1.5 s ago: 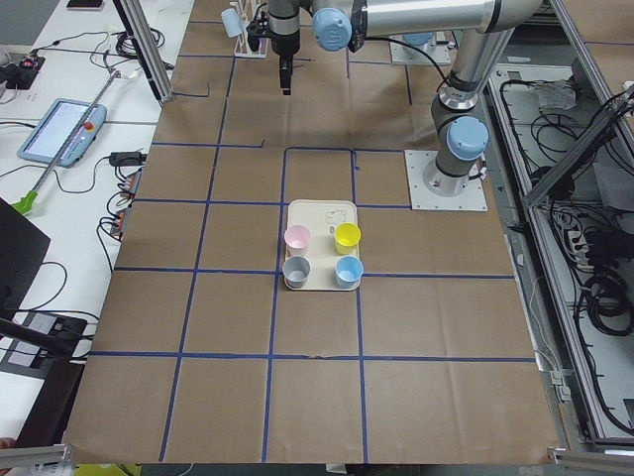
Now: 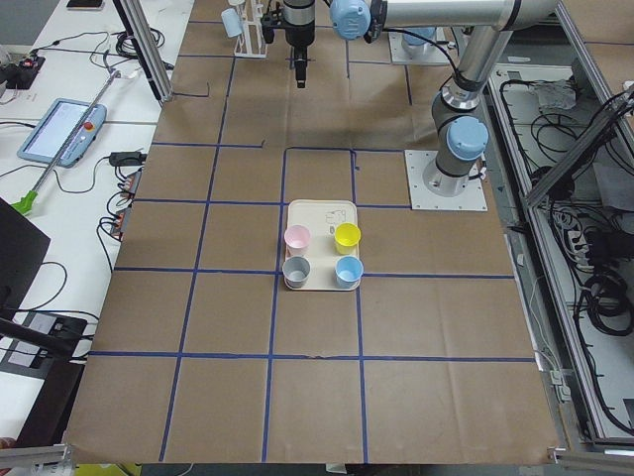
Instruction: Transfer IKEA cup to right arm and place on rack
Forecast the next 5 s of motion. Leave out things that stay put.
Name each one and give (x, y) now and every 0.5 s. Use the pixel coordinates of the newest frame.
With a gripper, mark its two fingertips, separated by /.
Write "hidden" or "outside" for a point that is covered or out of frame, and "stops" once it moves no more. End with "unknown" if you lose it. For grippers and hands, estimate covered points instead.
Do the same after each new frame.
robot's left gripper: (302, 89)/(302, 68) (302, 91)/(301, 71) (300, 91)/(299, 71) (296, 91)/(295, 71) (293, 90)/(292, 69) stops

